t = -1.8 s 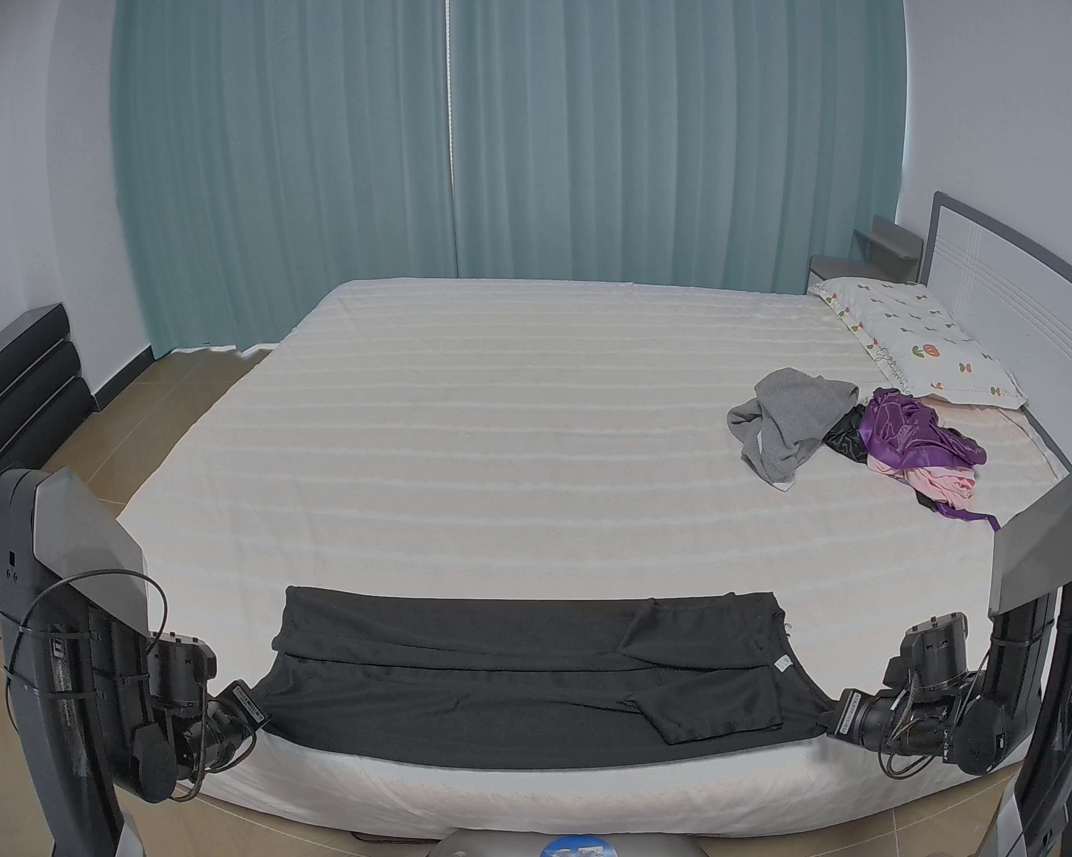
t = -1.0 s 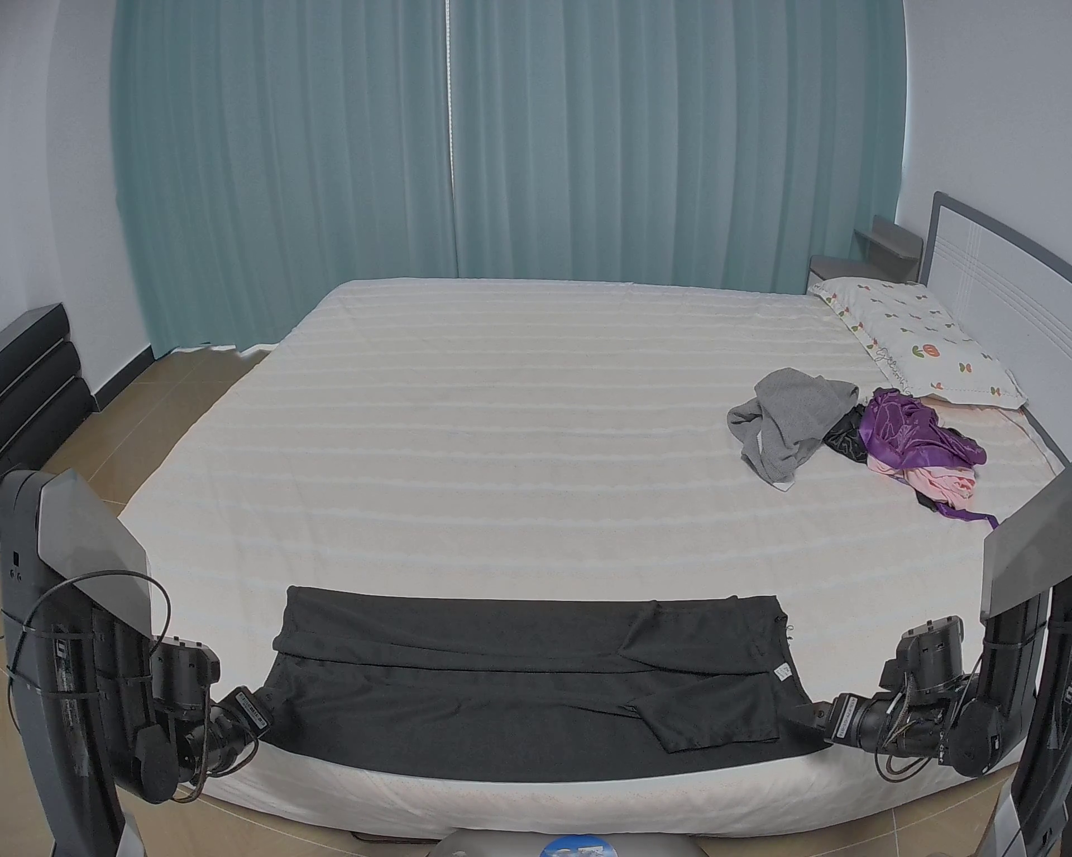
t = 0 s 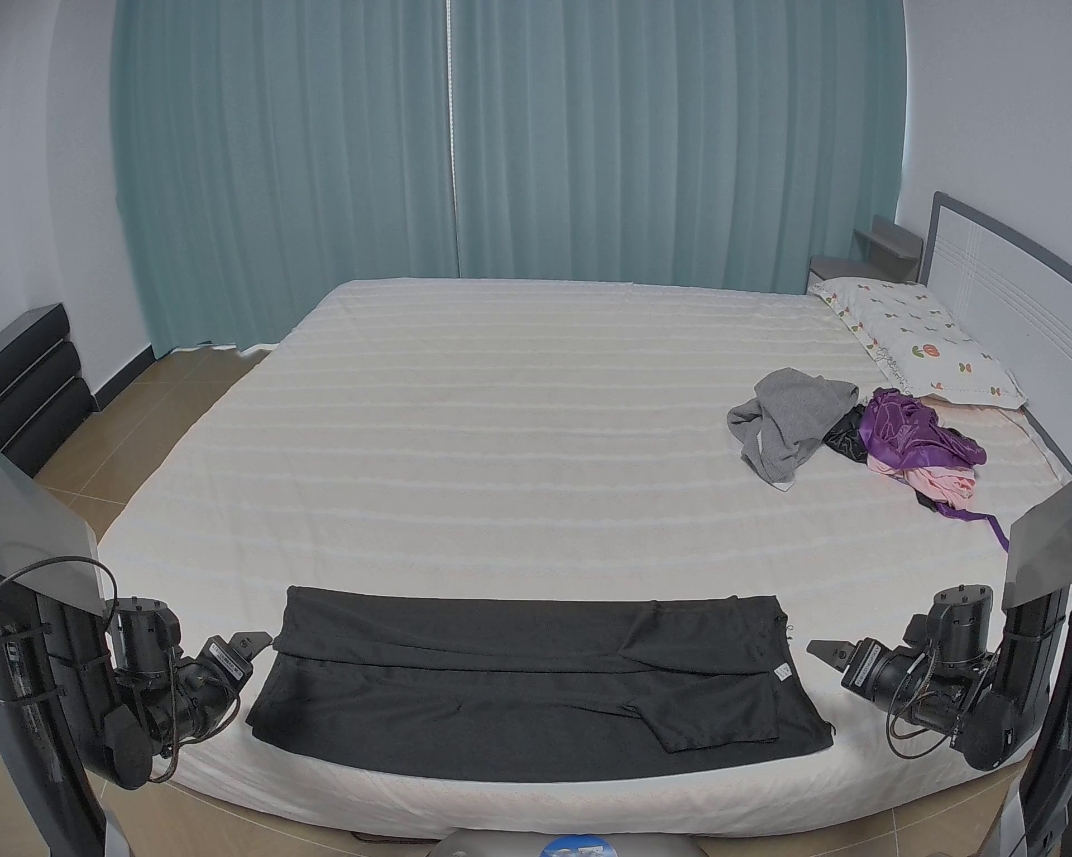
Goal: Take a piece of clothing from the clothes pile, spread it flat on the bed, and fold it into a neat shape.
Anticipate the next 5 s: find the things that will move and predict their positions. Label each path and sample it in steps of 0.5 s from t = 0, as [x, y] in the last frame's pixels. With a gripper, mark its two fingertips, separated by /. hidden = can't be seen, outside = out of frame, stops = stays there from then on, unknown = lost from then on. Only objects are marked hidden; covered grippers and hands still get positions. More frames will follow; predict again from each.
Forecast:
black garment: [538, 685] [539, 685] [558, 699] [558, 715] stops
robot's left gripper: [230, 693]/[267, 640] [228, 689]/[260, 634] [228, 689]/[261, 634] [250, 690]/[291, 641] [279, 687]/[328, 653] [281, 654]/[284, 652] [280, 646]/[283, 644] [280, 646]/[282, 643] [279, 644]/[282, 642] [277, 604]/[279, 601] [271, 649]/[274, 646]
robot's right gripper: [812, 647]/[859, 676] [806, 651]/[852, 681] [805, 652]/[852, 683] [796, 655]/[843, 686] [793, 658]/[840, 689] [787, 663]/[834, 693] [769, 644]/[815, 677] [753, 648]/[798, 677] [785, 649]/[787, 652] [803, 598]/[805, 601] [809, 656]/[812, 658]

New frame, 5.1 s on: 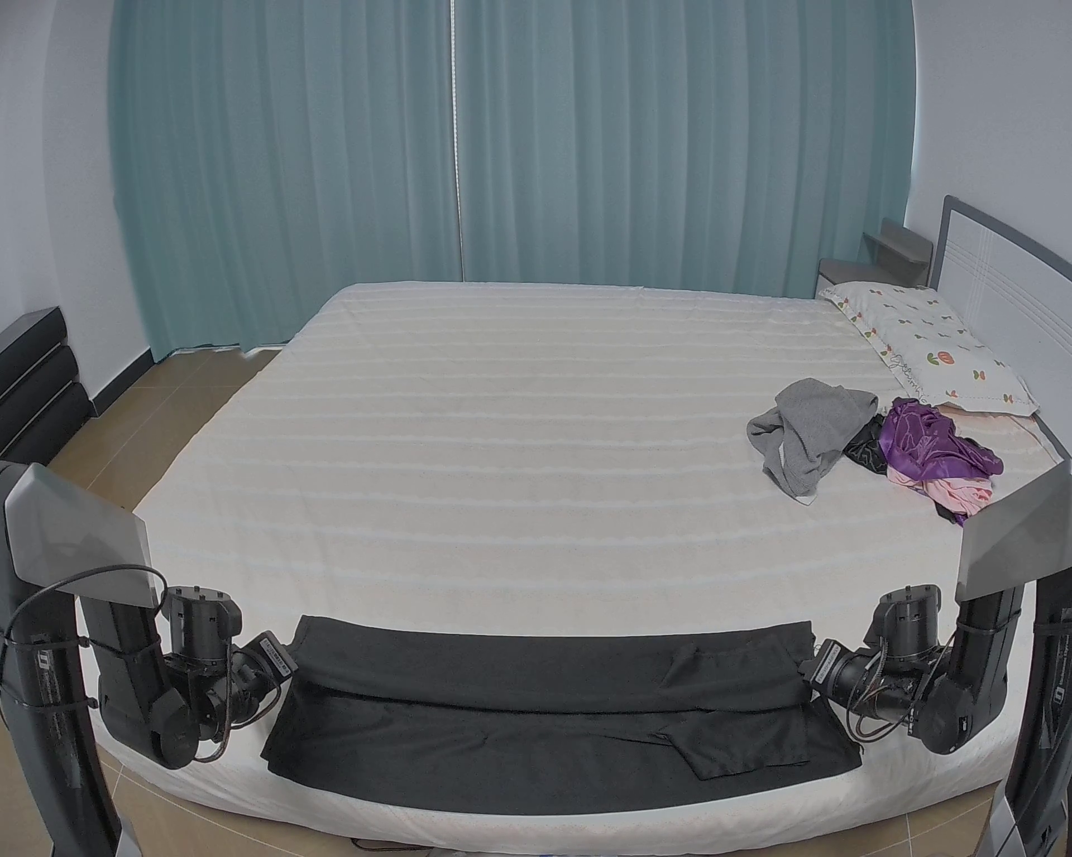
robot's left gripper: [275, 659]/[277, 657] [251, 687]/[304, 653] [278, 624]/[331, 587] [308, 618]/[322, 609] [302, 614]/[308, 609] [275, 633]/[324, 595] [273, 657]/[331, 630] [279, 663]/[340, 646] [292, 686]/[355, 675] [319, 684]/[324, 683] [317, 675]/[321, 674]
robot's right gripper: [804, 667]/[807, 669] [778, 660]/[829, 685] [798, 611]/[845, 643] [799, 625]/[845, 656] [796, 634]/[843, 664] [795, 639]/[841, 671] [794, 646]/[839, 677] [793, 647]/[838, 678] [791, 649]/[837, 680] [792, 648]/[837, 679] [803, 637]/[847, 670]

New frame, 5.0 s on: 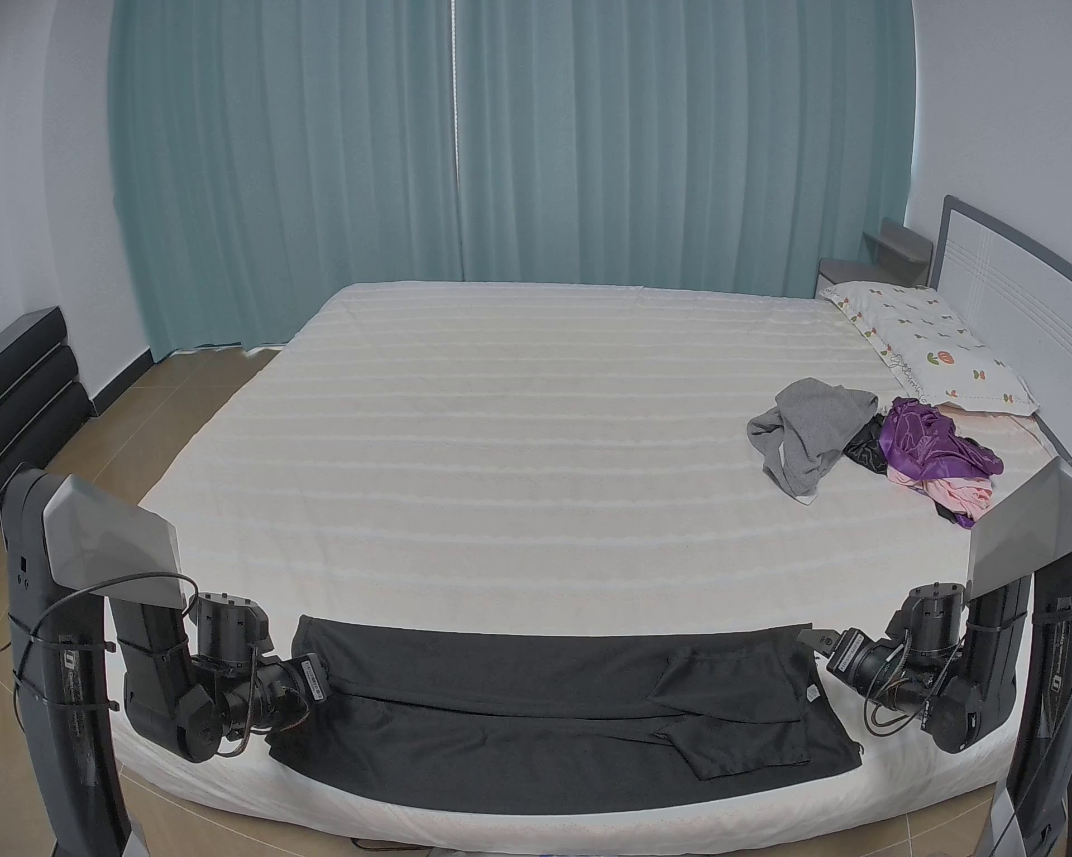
black garment: [558, 720] [558, 686] [556, 680] [529, 680] [500, 685] [470, 690] [440, 695] [446, 695] [454, 695] [491, 695] [569, 694]
robot's left gripper: [317, 675]/[321, 674] [319, 668]/[323, 666] [323, 651]/[327, 650] [354, 633]/[359, 631] [398, 618]/[404, 617] [478, 600]/[484, 599] [494, 617]/[525, 611] [449, 631]/[536, 607] [375, 682]/[448, 643] [320, 692]/[372, 641] [324, 713]/[373, 665]
robot's right gripper: [803, 637]/[847, 670] [800, 635]/[843, 668] [799, 634]/[841, 667] [799, 633]/[841, 668] [797, 638]/[839, 673] [787, 653]/[830, 686] [787, 657]/[831, 690] [787, 660]/[831, 692] [784, 665]/[828, 697] [769, 668]/[816, 697] [718, 677]/[774, 696]

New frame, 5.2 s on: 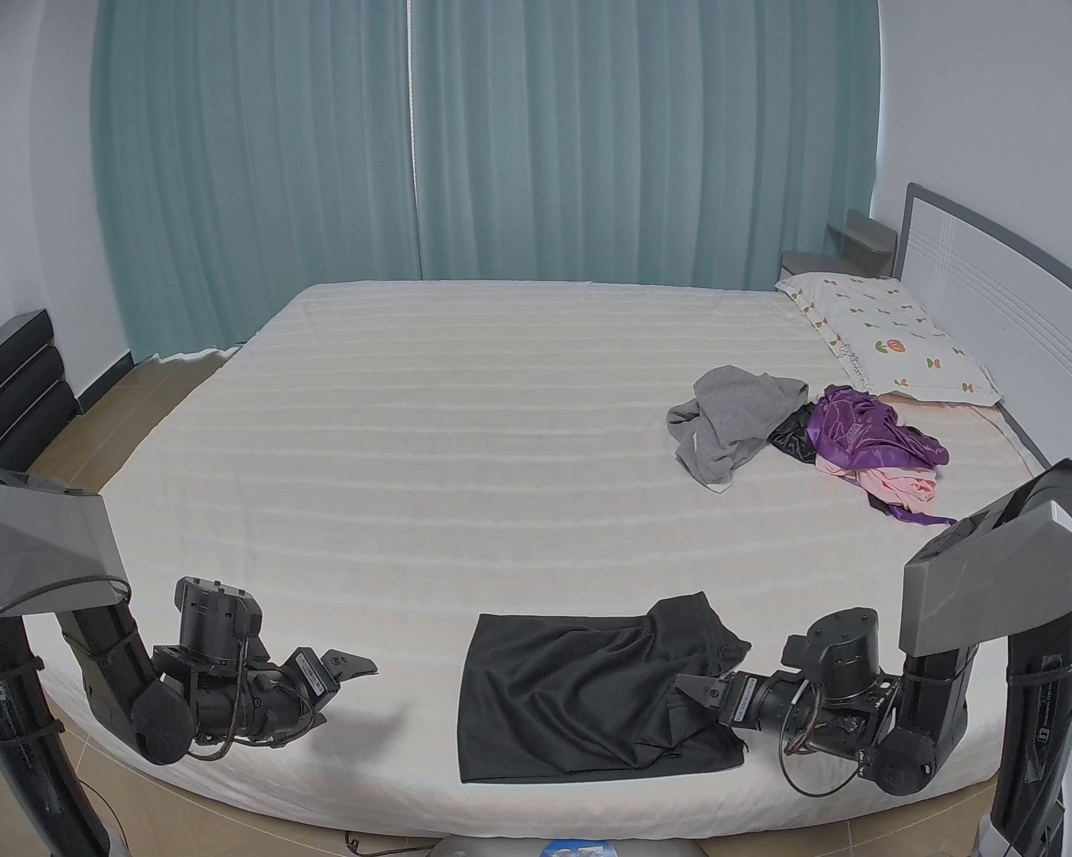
black garment: [601, 693] [616, 703] [618, 705] [618, 705] [618, 705] [620, 703] stops
robot's right gripper: [685, 677]/[746, 690] [681, 676]/[752, 678] [753, 711]/[757, 710] [780, 726]/[792, 724] [714, 705]/[779, 705] [759, 738]/[763, 738] [749, 737]/[816, 725] [728, 641]/[782, 652] [696, 594]/[742, 617] [728, 599]/[730, 601] [762, 592]/[764, 594]

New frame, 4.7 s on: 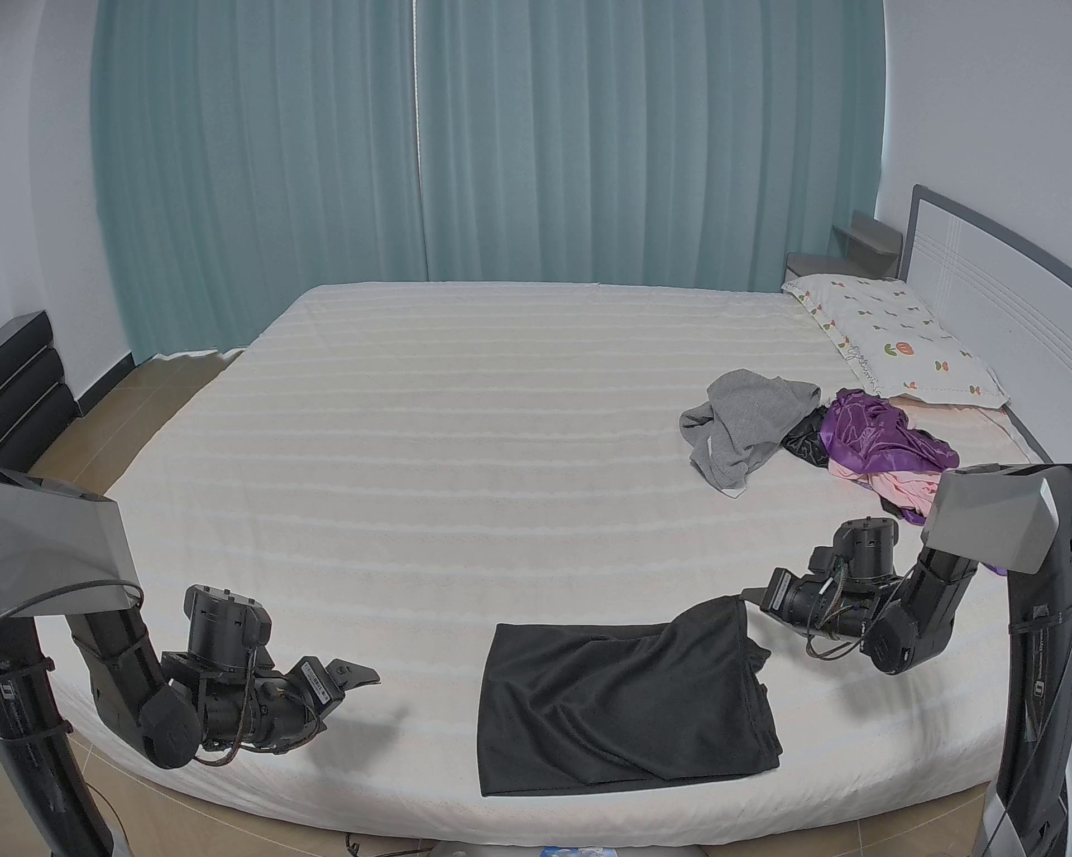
black garment: [626, 701] [626, 702] [626, 703] [626, 698] [623, 674] [609, 665] [559, 670] [553, 678] stops
robot's left gripper: [324, 725]/[376, 679] [324, 725]/[376, 679] [324, 724]/[376, 678] [324, 725]/[376, 678] [324, 723]/[376, 676] [330, 713]/[381, 665] [349, 666]/[398, 614] [393, 598]/[449, 558] [412, 606]/[472, 575] [435, 592]/[439, 590] [421, 580]/[424, 578]
robot's right gripper: [745, 594]/[747, 596] [765, 599]/[768, 601] [779, 613]/[783, 616] [755, 597]/[796, 629] [754, 598]/[795, 629] [748, 598]/[788, 631] [737, 607]/[778, 640] [724, 613]/[766, 647] [721, 618]/[765, 651] [716, 612]/[760, 645] [678, 577]/[722, 608]

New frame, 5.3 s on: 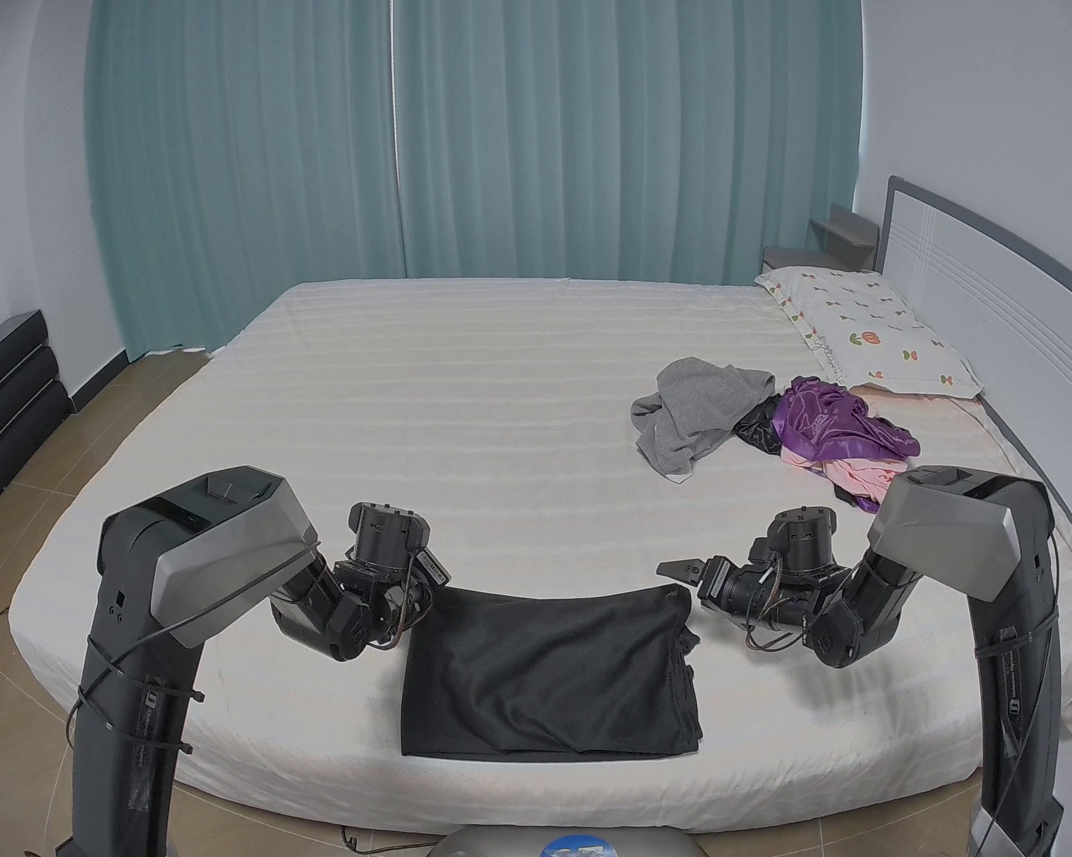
robot's left gripper: [418, 580]/[420, 578] [416, 579]/[419, 577] [401, 574]/[404, 572] [386, 592]/[423, 560] [364, 599]/[413, 553] stops
robot's right gripper: [662, 569]/[705, 601] [681, 587]/[683, 589] [684, 587]/[686, 588] [667, 586]/[708, 616] [655, 686]/[708, 702] [637, 715]/[695, 720] [665, 720]/[669, 720] [685, 722]/[689, 722] [695, 730]/[699, 729] [662, 676]/[721, 680] [652, 577]/[702, 601]

